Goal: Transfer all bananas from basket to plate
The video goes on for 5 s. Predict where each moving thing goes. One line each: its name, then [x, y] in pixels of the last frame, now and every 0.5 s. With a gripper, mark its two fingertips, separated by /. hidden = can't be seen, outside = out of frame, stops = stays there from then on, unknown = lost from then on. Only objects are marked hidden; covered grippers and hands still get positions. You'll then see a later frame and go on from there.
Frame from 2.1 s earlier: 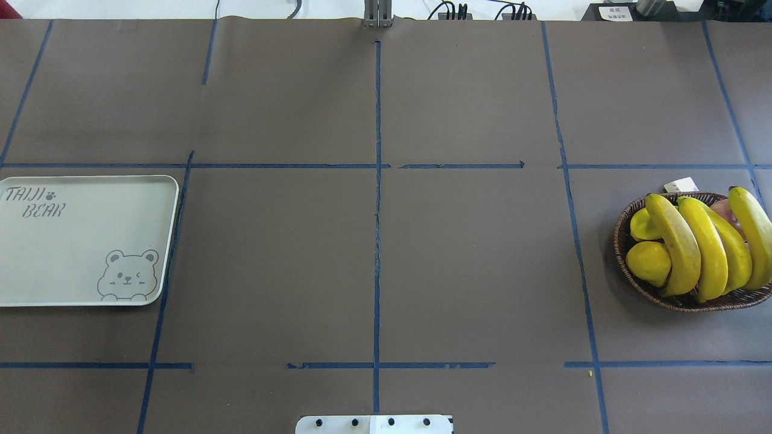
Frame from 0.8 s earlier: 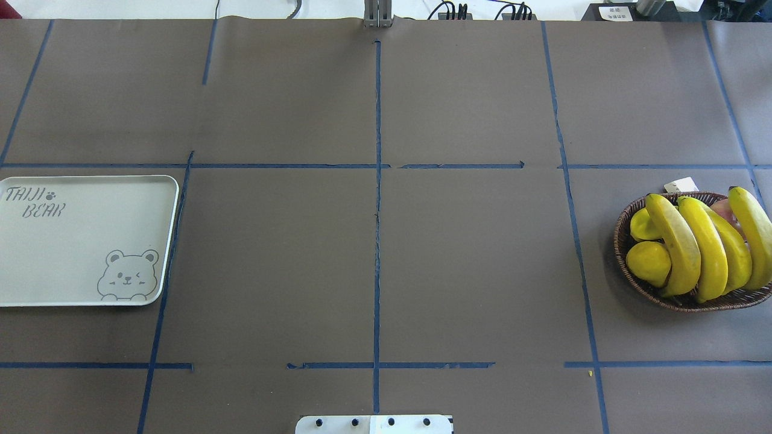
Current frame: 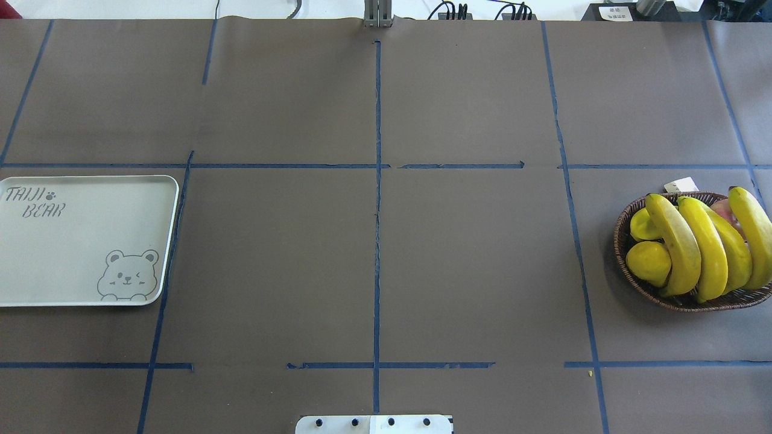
yellow banana: [755, 235] [755, 235] [755, 235] [759, 237] [755, 232] [765, 215] [764, 184] [754, 148] [705, 98] [608, 67] [523, 68]
robot's left gripper: outside outside outside outside outside outside outside outside outside [44, 77]/[89, 82] [146, 74]/[188, 66]
robot's right gripper: outside [762, 232]/outside [747, 245]/outside [747, 246]/outside [745, 241]/[763, 237] [757, 225]/outside outside [749, 156]/[767, 146] [697, 100]/[714, 91] [593, 69]/[611, 65] [511, 68]/[529, 67]

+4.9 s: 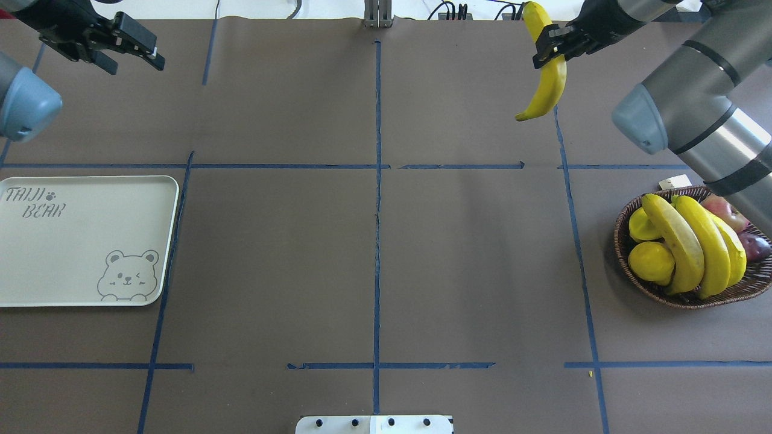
yellow banana: [546, 61] [467, 86] [407, 122] [363, 135] [337, 139] [332, 141] [335, 142] [335, 142] [334, 143] [323, 146] [279, 153]
robot's left gripper: [118, 70]/[162, 66] [203, 80]/[241, 64] [282, 97]/[316, 75] [310, 109]/[345, 86] [321, 116]/[356, 94] [323, 116]/[354, 97] [330, 112]/[352, 98] [332, 112]/[352, 99] [336, 111]/[348, 103] [333, 112]/[345, 104] [282, 121]/[294, 113]
robot's right gripper: [533, 65]/[551, 63] [456, 91]/[472, 92] [398, 131]/[415, 131] [355, 141]/[374, 141] [328, 142]/[348, 142] [323, 144]/[344, 143] [327, 145]/[348, 144] [325, 145]/[346, 144] [324, 145]/[348, 143] [323, 126]/[372, 126] [402, 108]/[448, 111]

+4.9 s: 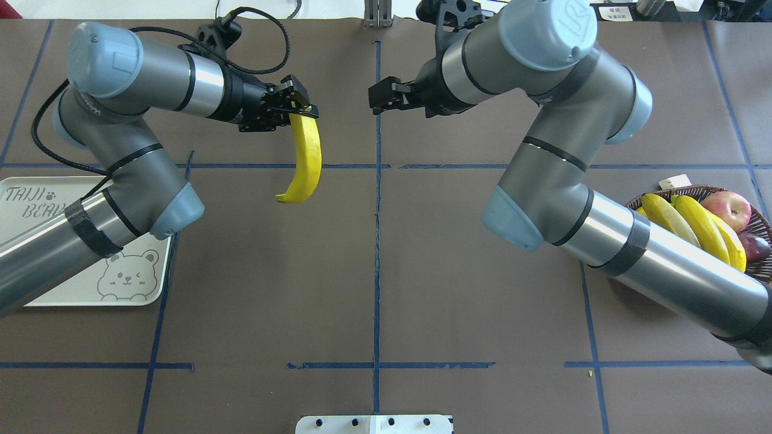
yellow banana: [304, 151] [212, 160] [114, 187] [30, 224] [7, 229] stops
robot's left gripper: [306, 120]/[318, 112] [214, 107]/[226, 98] [117, 159]/[133, 152] [27, 197]/[45, 191] [3, 199]/[21, 191] outside/[14, 200] outside/[14, 192] outside/[7, 157] outside/[33, 121] outside/[37, 118] outside/[38, 117]
robot's right gripper: [375, 110]/[423, 113] [459, 103]/[505, 104] [528, 101]/[576, 94] [547, 105]/[595, 97] [550, 108]/[598, 99] [551, 109]/[598, 100] [552, 110]/[599, 101] [578, 124]/[625, 113] [645, 171]/[694, 156] [672, 194]/[720, 182] [683, 220]/[728, 208]

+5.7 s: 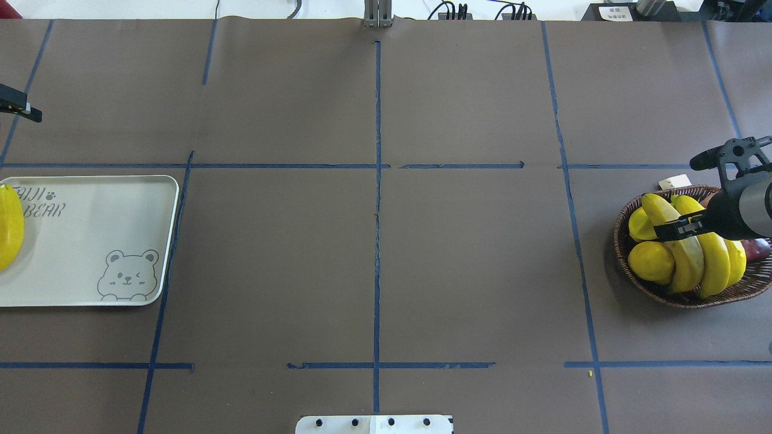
yellow banana: [678, 242] [678, 242] [675, 243] [675, 241] [677, 229] [648, 193] [577, 156] [508, 128] [451, 129] [394, 133] [368, 136]
robot's left gripper: outside/[38, 118] outside/[38, 118] [0, 128]/[39, 119] outside/[38, 120] [0, 129]/[39, 120] [13, 125]/[51, 117] [72, 105]/[109, 92] [126, 86]/[163, 71] [186, 67]/[222, 44] [268, 82]/[303, 54] [308, 93]/[343, 63]
robot's right gripper: [657, 232]/[692, 220] [657, 236]/[689, 225] [655, 242]/[684, 232] [656, 243]/[679, 235] [662, 227]/[682, 221] [630, 190]/[650, 184] [559, 146]/[578, 141] [490, 120]/[508, 119] [441, 119]/[458, 121] [380, 124]/[398, 127] [349, 130]/[368, 134]

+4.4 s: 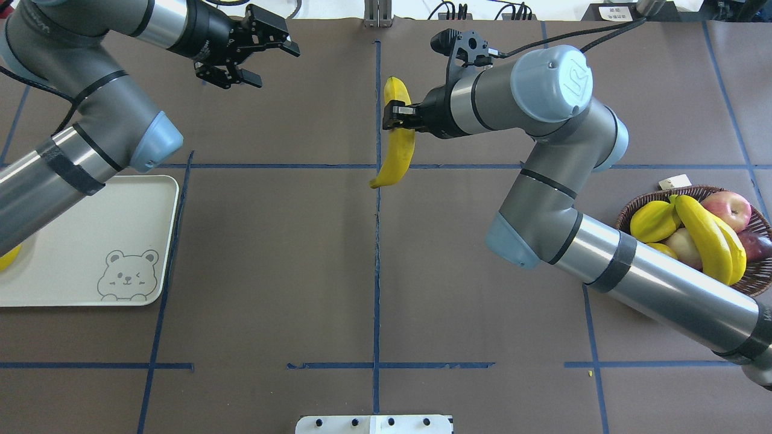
yellow banana: [397, 133] [371, 136] [351, 138] [347, 140] [345, 141] [346, 143] [341, 143] [310, 137] [278, 131] [208, 158] [89, 200]
robot's left gripper: [261, 81]/[296, 53] [305, 92]/[340, 61] [330, 110]/[360, 85] [338, 120]/[367, 97] [342, 120]/[367, 100] [348, 117]/[362, 105] [345, 115]/[359, 104] [331, 113]/[344, 102] [284, 105]/[297, 94] [205, 128]/[219, 118] [81, 180]/[97, 171]
robot's right gripper: [386, 124]/[404, 127] [351, 130]/[369, 134] [341, 127]/[359, 131] [337, 127]/[355, 132] [332, 129]/[351, 134] [332, 129]/[352, 134] [333, 115]/[376, 127] [404, 97]/[444, 112] [478, 89]/[520, 99] [545, 102]/[594, 98] [584, 119]/[635, 107]

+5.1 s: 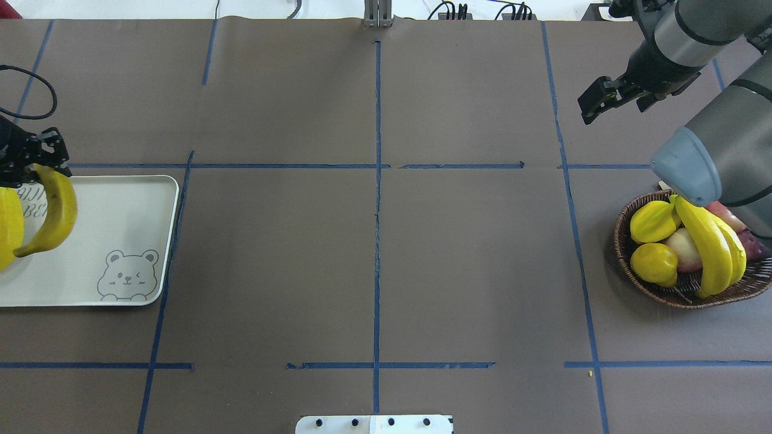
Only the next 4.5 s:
yellow banana: [54, 211] [50, 217] [46, 223] stops
robot's left gripper: [54, 183]/[70, 174] [19, 197]/[34, 189] [13, 197]/[39, 183] [33, 157]/[75, 138] [70, 128]/[111, 110] [82, 124]/[123, 107] stops
robot's right gripper: [586, 120]/[636, 109] [585, 122]/[635, 110] [586, 122]/[636, 110] [628, 150]/[681, 137] [696, 204]/[749, 191] [704, 234]/[755, 223] [687, 254]/[737, 243] [685, 266]/[730, 255] [689, 266]/[719, 258] [691, 255]/[711, 250]

